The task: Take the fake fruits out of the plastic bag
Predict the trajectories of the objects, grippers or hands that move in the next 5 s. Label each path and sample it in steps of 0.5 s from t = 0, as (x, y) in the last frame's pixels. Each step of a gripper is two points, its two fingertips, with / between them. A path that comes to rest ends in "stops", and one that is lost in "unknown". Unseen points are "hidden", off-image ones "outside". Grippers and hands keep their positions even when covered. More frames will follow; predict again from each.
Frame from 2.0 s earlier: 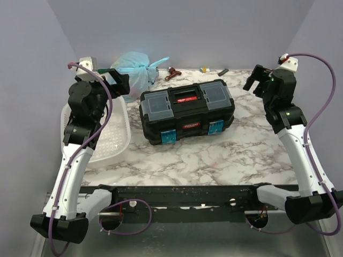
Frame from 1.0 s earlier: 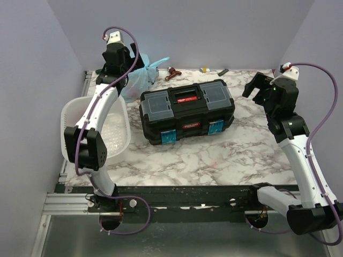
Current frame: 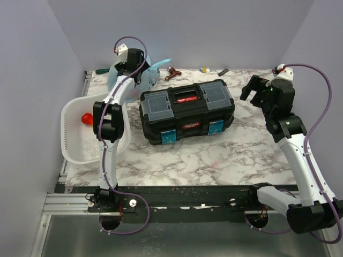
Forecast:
light blue plastic bag: (134, 77) (134, 77) (134, 77) (135, 77) (138, 74) (144, 66) (160, 70) (181, 87) (185, 121) (194, 146) (196, 157)
robot's left gripper: (128, 74)/(141, 65) (130, 78)/(143, 70) (130, 72)/(146, 68) (129, 84)/(138, 77) (141, 74)/(141, 74) (142, 48)/(142, 48) (146, 25)/(146, 25) (169, 40)/(169, 40) (193, 87)/(193, 87) (197, 132)/(197, 132) (194, 158)/(196, 159)
robot's right gripper: (244, 88)/(265, 94) (244, 88)/(264, 94) (242, 89)/(262, 94) (239, 89)/(259, 94) (239, 88)/(259, 93) (237, 89)/(256, 94) (238, 90)/(256, 95) (237, 93)/(255, 98) (238, 101)/(256, 105) (220, 125)/(233, 127) (216, 137)/(228, 138)

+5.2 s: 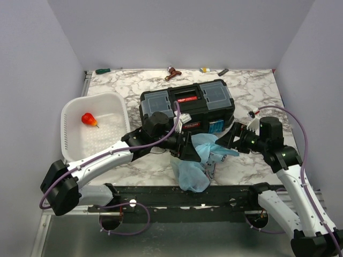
light blue plastic bag: (197, 162) (197, 165) (197, 166) (197, 166) (198, 165) (202, 161) (207, 152) (201, 150) (196, 152) (192, 154) (190, 154)
robot's left gripper: (194, 156)/(201, 160) (204, 141)/(214, 150) (208, 147)/(213, 152) (210, 150)/(213, 152) (211, 151)/(211, 151) (198, 148)/(198, 148) (177, 135)/(177, 135) (166, 129)/(166, 129) (162, 124)/(174, 131) (180, 127)/(193, 141) (188, 130)/(189, 131)
robot's right gripper: (216, 141)/(229, 145) (217, 143)/(226, 147) (217, 144)/(225, 148) (217, 146)/(221, 149) (219, 146)/(219, 146) (236, 136)/(236, 136) (247, 132)/(247, 132) (234, 128)/(234, 128) (223, 129)/(223, 129) (221, 129)/(221, 129) (220, 132)/(222, 133)

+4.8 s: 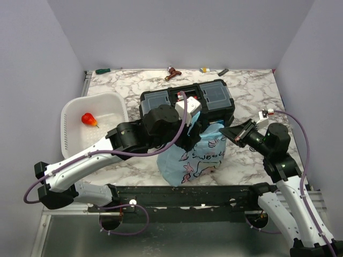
light blue plastic bag: (191, 154) (188, 154) (187, 158) (187, 159) (187, 159) (187, 159) (192, 143) (197, 140) (191, 157) (190, 161) (191, 165)
yellow fake banana: hidden hidden hidden hidden hidden (202, 148) hidden hidden hidden hidden (199, 168)
robot's left gripper: (188, 128)/(200, 138) (178, 134)/(178, 134) (178, 136)/(178, 136) (177, 136)/(177, 136) (176, 136)/(176, 136) (176, 137)/(176, 137) (182, 115)/(182, 115) (168, 115)/(168, 115) (162, 139)/(162, 139) (167, 143)/(167, 143) (169, 149)/(169, 149)
robot's right gripper: (221, 129)/(221, 129) (220, 123)/(231, 127) (204, 121)/(216, 121) (180, 137)/(194, 127) (183, 136)/(192, 129) (198, 125)/(198, 125) (240, 97)/(240, 97) (248, 101)/(248, 101) (226, 130)/(226, 130) (211, 135)/(230, 135) (209, 154)/(223, 156)

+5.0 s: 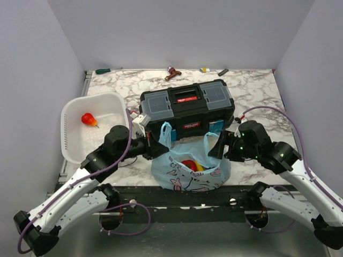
light blue plastic bag: (191, 165) (194, 155) (202, 138) (203, 139) (201, 145) (200, 147) (200, 147) (200, 146) (198, 148) (188, 155) (186, 158)
red fake fruit: (189, 167) hidden hidden hidden (192, 148) (192, 148) (192, 148) (192, 148) (192, 148) (185, 153) hidden
yellow fake banana: (199, 168) (197, 163) hidden hidden (202, 150) (202, 150) (202, 150) (202, 150) hidden hidden hidden
robot's left gripper: (169, 149)/(169, 149) (167, 135)/(167, 135) (174, 109)/(174, 109) (183, 112)/(183, 112) (180, 123)/(180, 123) (179, 126)/(179, 126) (180, 126)/(180, 126) (179, 127)/(179, 127) (178, 128)/(178, 128) (172, 136)/(172, 136) (166, 139)/(166, 139)
robot's right gripper: (209, 154)/(223, 156) (215, 131)/(215, 131) (241, 104)/(241, 104) (224, 114)/(244, 112) (196, 108)/(214, 99) (204, 135)/(221, 125) (200, 129)/(213, 121) (206, 117)/(207, 116) (192, 146)/(200, 142) (174, 178)/(183, 174) (184, 156)/(200, 150)

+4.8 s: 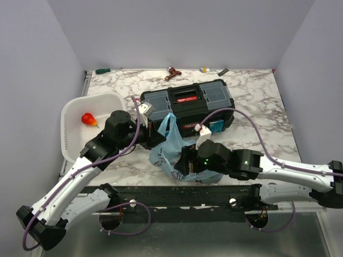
light blue plastic bag: (184, 157) (188, 160) (190, 164) (191, 169) (192, 169) (190, 169) (188, 170) (190, 169) (191, 168) stops
robot's left gripper: (166, 138)/(166, 138) (165, 139)/(166, 139) (160, 139)/(168, 155) (189, 168)/(190, 180) (196, 173)/(200, 178) (198, 172)/(202, 175) (197, 179)/(200, 181) (198, 172)/(205, 178) (204, 167)/(210, 170) (204, 165)/(212, 168) (210, 165)/(211, 166)
robot's right gripper: (175, 166)/(189, 160) (202, 150)/(219, 146) (200, 165)/(219, 162) (206, 161)/(206, 161) (207, 165)/(207, 165) (206, 167)/(206, 167) (202, 170)/(214, 169) (215, 173)/(215, 173) (211, 170)/(211, 170) stops

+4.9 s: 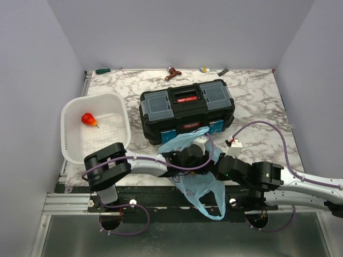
light blue plastic bag: (193, 168) (189, 162) (186, 159) (185, 162) (187, 162) (187, 166) (187, 167) (186, 165) (184, 164) (189, 157) (199, 148)
robot's left gripper: (208, 167)/(211, 168) (209, 162)/(210, 163) (204, 160)/(205, 161) (205, 156)/(206, 156) (197, 153)/(198, 153) (195, 162)/(199, 163) (191, 159)/(199, 163) (191, 162)/(199, 167) (189, 168)/(197, 174) (189, 163)/(198, 170) (195, 158)/(204, 165)
robot's right gripper: (211, 169)/(211, 169) (211, 169)/(211, 169) (210, 171)/(210, 171) (207, 177)/(207, 177) (210, 178)/(210, 178) (212, 182)/(212, 182) (216, 186)/(217, 186) (201, 176)/(213, 176) (202, 171)/(208, 172) (204, 149)/(204, 149) (209, 115)/(209, 115)

